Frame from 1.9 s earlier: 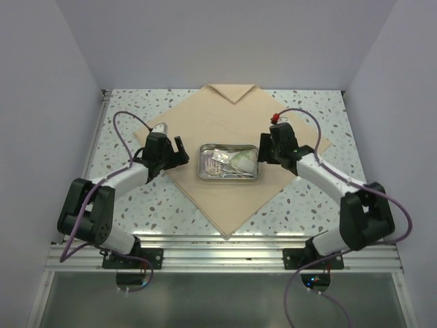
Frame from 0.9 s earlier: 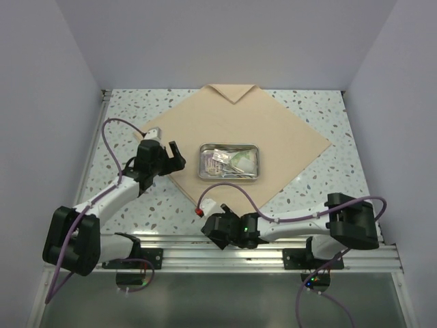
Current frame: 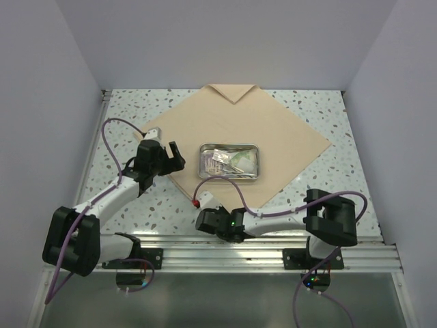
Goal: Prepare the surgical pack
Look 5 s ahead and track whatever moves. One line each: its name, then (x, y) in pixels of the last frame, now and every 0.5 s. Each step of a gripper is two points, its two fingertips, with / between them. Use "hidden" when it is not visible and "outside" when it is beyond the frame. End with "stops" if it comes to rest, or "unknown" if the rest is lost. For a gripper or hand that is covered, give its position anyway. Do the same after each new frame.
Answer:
beige wrapping cloth: (231, 154) (231, 148) (231, 146) (231, 144) (231, 142) (231, 142) stops
robot's left gripper: (164, 166)/(184, 161) (181, 176)/(197, 177) (197, 177)/(209, 183) (209, 179)/(210, 180) (210, 178)/(210, 178) (214, 170)/(214, 170) (213, 172)/(213, 172) (210, 170)/(210, 170) (210, 169)/(210, 169) (210, 167)/(211, 167) (210, 159)/(210, 159)
robot's right gripper: (221, 220)/(221, 220) (220, 200)/(220, 200) (218, 181)/(218, 181) (219, 178)/(220, 177) (219, 177)/(229, 169) (218, 179)/(230, 168) (219, 177)/(232, 165) (221, 183)/(234, 170) (222, 180)/(236, 166) (222, 165)/(227, 160) (225, 145)/(227, 144)

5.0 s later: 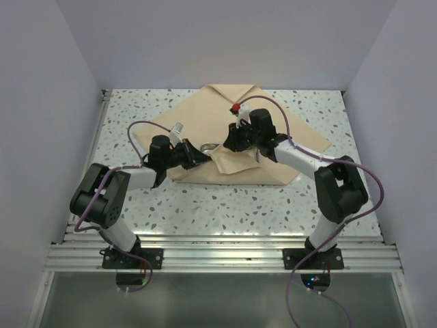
robot's left gripper: (209, 159)/(210, 158) (211, 146)/(212, 145) (212, 140)/(214, 138) (213, 136)/(215, 135) (212, 135)/(214, 134) (208, 135)/(211, 134) (207, 132)/(211, 130) (207, 129)/(211, 127) (206, 128)/(210, 127) (205, 132)/(209, 131) (203, 134)/(208, 132)
robot's right gripper: (225, 144)/(226, 143) (224, 135)/(224, 135) (224, 130)/(224, 130) (222, 129)/(223, 129) (231, 124)/(239, 125) (228, 131)/(234, 131) (227, 131)/(231, 131) (226, 134)/(229, 134) (227, 131)/(227, 131) (228, 132)/(228, 132) (229, 136)/(229, 136)

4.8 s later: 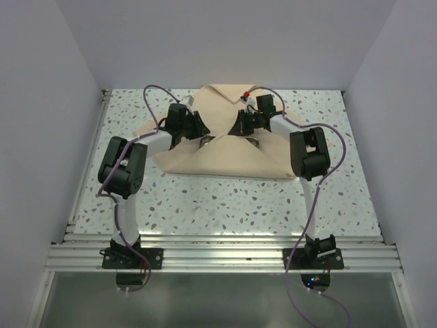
beige wrapping cloth: (231, 135) (231, 135) (232, 135) (233, 136) (233, 136) (234, 136) (234, 137) (237, 137) (244, 137) (250, 137) (255, 137)
robot's left gripper: (204, 133)/(209, 132) (173, 131)/(178, 129) (140, 137)/(150, 130) (134, 145)/(143, 137) (139, 143)/(147, 135) (141, 139)/(143, 137) (140, 135)/(140, 135) (147, 129)/(147, 129) (175, 123)/(175, 123) (214, 113)/(214, 113) (238, 114)/(238, 114)

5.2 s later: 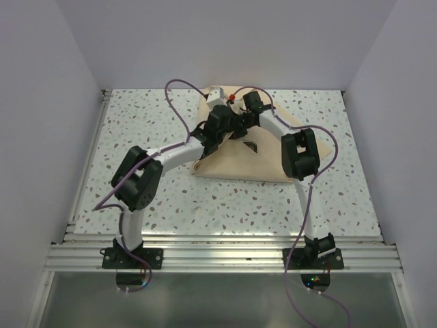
robot's left gripper: (239, 116)/(239, 116) (243, 119)/(243, 119) (244, 120)/(246, 119) (235, 115)/(248, 114) (187, 148)/(193, 146) (204, 155)/(205, 155) (208, 159)/(209, 159) stops
robot's right gripper: (224, 142)/(224, 142) (224, 142)/(224, 142) (224, 142)/(224, 142) (224, 142)/(224, 142) (224, 143)/(224, 143) (224, 143)/(224, 143) (224, 142)/(225, 143) (242, 132)/(247, 136) (252, 127)/(260, 136) (251, 124)/(259, 135) (243, 121)/(252, 132)

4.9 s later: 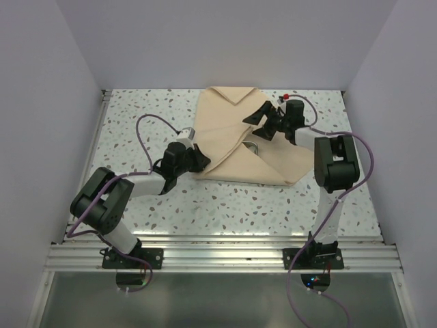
beige wrapping cloth: (256, 138) (256, 139) (256, 139) (256, 139) (256, 139) (256, 139) (256, 139) (256, 139) (255, 139) (247, 139) (238, 138)
robot's left gripper: (209, 160)/(210, 160) (209, 160)/(210, 160) (210, 159)/(211, 159) (208, 169)/(209, 169) (210, 170)/(211, 170) (211, 166)/(213, 166) (204, 162)/(207, 162) (197, 163)/(200, 164) (196, 164)/(199, 164) (193, 163)/(197, 163) (184, 156)/(194, 155)
robot's right gripper: (244, 121)/(253, 132) (245, 128)/(248, 131) (252, 132)/(252, 133) (253, 135)/(253, 135) (254, 135)/(258, 138) (294, 130)/(304, 137) (322, 146)/(330, 153) (323, 150)/(330, 156) (327, 151)/(327, 151) (309, 133)/(309, 133) (281, 114)/(281, 114)

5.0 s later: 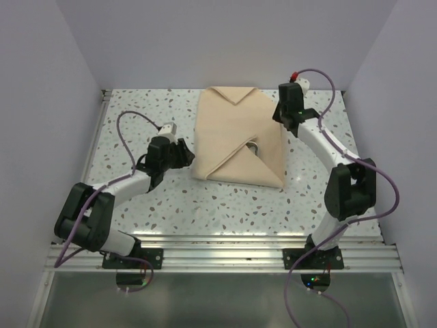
beige wrapping cloth: (238, 138) (233, 136) (229, 134) (227, 133) (226, 132) (226, 132) (226, 132) (226, 132) (225, 133) (224, 139) (223, 149)
robot's left gripper: (184, 156)/(194, 155) (193, 152)/(200, 152) (198, 154)/(202, 153) (199, 153)/(202, 153) (197, 153)/(202, 153) (185, 148)/(198, 147) (187, 137)/(199, 133) (192, 137)/(195, 136) (194, 138)/(194, 138) (192, 146)/(192, 146) (195, 164)/(195, 164)
robot's right gripper: (281, 114)/(281, 114) (258, 111)/(258, 111) (218, 115)/(218, 115) (200, 128)/(200, 128) (194, 132)/(196, 133) (193, 122)/(201, 124) (239, 118)/(252, 122) (245, 144)/(261, 147) (243, 156)/(257, 158) (243, 171)/(255, 172) (243, 195)/(255, 195)

